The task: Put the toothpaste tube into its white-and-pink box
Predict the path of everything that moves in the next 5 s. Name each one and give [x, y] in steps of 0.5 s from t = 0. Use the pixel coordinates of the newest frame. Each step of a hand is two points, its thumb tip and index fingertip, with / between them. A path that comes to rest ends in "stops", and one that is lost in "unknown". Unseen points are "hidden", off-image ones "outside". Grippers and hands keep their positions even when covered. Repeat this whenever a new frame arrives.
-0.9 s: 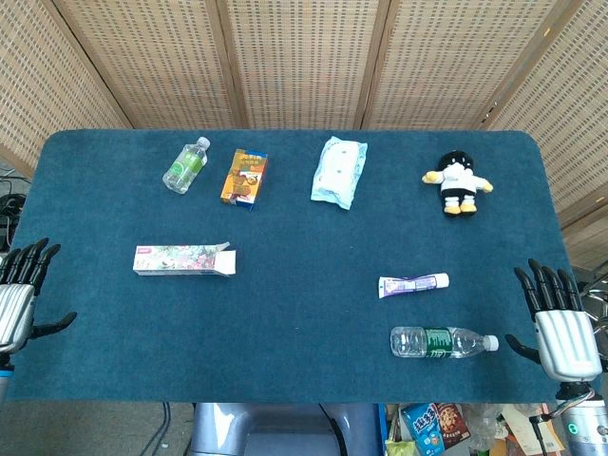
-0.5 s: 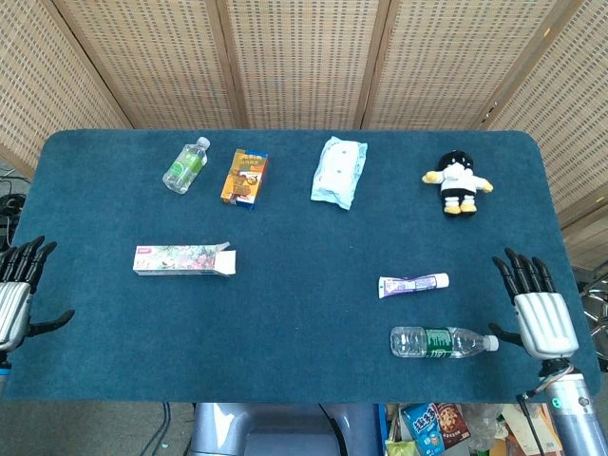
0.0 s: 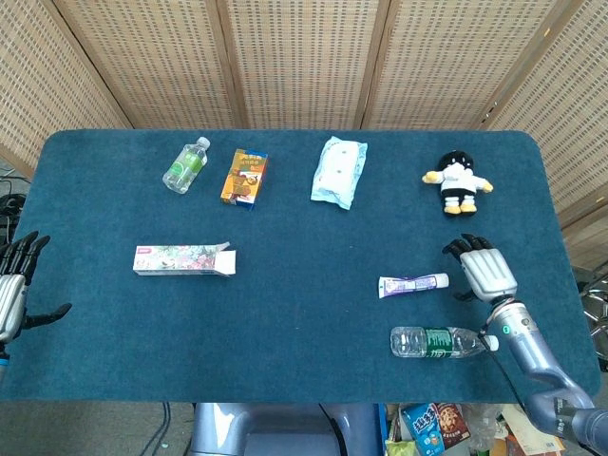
purple-and-white toothpaste tube: [413, 284] [413, 284] [412, 283] [408, 282] [407, 279] [425, 269] [444, 266] [452, 266] [451, 268] [453, 263] [452, 250]
white-and-pink floral box: [184, 260] [184, 260] [184, 260] [184, 260] [184, 260] [184, 260] [184, 260] [184, 260] [187, 262] [209, 243] [262, 226]
left robot hand: [71, 305]/[49, 237] [71, 301]/[50, 234] [70, 300]/[49, 232] [71, 299]/[51, 232] [90, 286]/[79, 218] [144, 274]/[156, 211] [170, 278]/[188, 220] [176, 282]/[194, 226] [181, 279]/[194, 240] [202, 260]/[215, 224] [248, 238]/[268, 205]
right robot hand: [454, 295]/[443, 251] [443, 294]/[431, 262] [433, 293]/[421, 268] [425, 290]/[415, 271] [424, 285]/[418, 268] [442, 276]/[436, 259] [459, 273]/[454, 256] [465, 274]/[462, 256] [464, 275]/[460, 259] [466, 270]/[463, 253] [466, 258]/[464, 240]

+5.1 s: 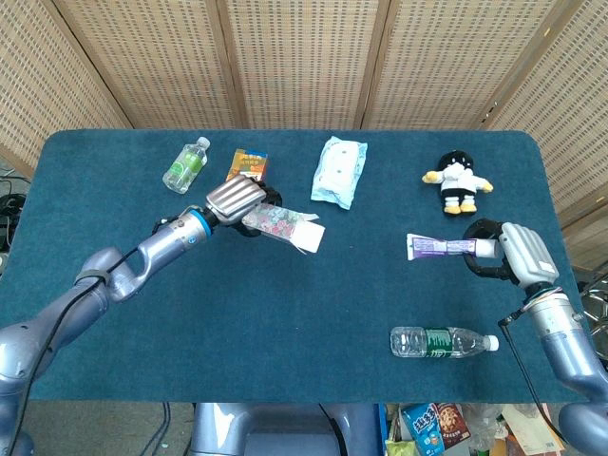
purple-and-white toothpaste tube: [452, 247] [434, 245] [428, 249] [419, 255] [415, 250] [411, 244] [410, 240] [411, 233] [413, 232] hidden hidden
white-and-pink floral box: [274, 223] [322, 233] [345, 240] [354, 241] [360, 241] [366, 238] [371, 236] [380, 232] [386, 237] [391, 234] [376, 230]
left robot hand: [258, 234]/[280, 201] [303, 238]/[329, 211] [325, 245]/[354, 218] [334, 247]/[362, 219] [340, 248]/[368, 220] [348, 247]/[372, 215] [358, 249]/[377, 214] [372, 248]/[383, 210] [380, 253]/[389, 215] [384, 251]/[392, 213] [366, 245]/[377, 209]
right robot hand: [465, 256]/[465, 237] [446, 253]/[446, 235] [441, 257]/[441, 239] [431, 262]/[430, 243] [426, 257]/[425, 239] [421, 253]/[420, 234] [420, 250]/[418, 231] [423, 241]/[421, 223] [424, 238]/[423, 219] [439, 232]/[450, 162] [495, 219]/[519, 132]

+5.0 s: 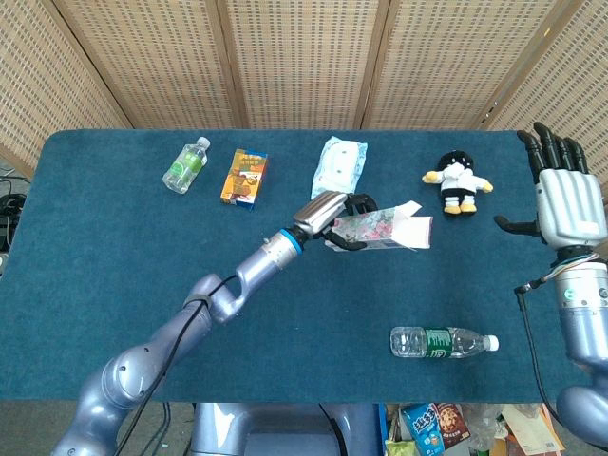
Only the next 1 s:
white-and-pink floral box: [376, 230] [295, 232] [268, 256]
left robot hand: [366, 245]/[377, 209] [284, 244]/[300, 213] [259, 267]/[275, 237]
right robot hand: [495, 219]/[519, 132] [526, 257]/[544, 186] [530, 274]/[548, 203]

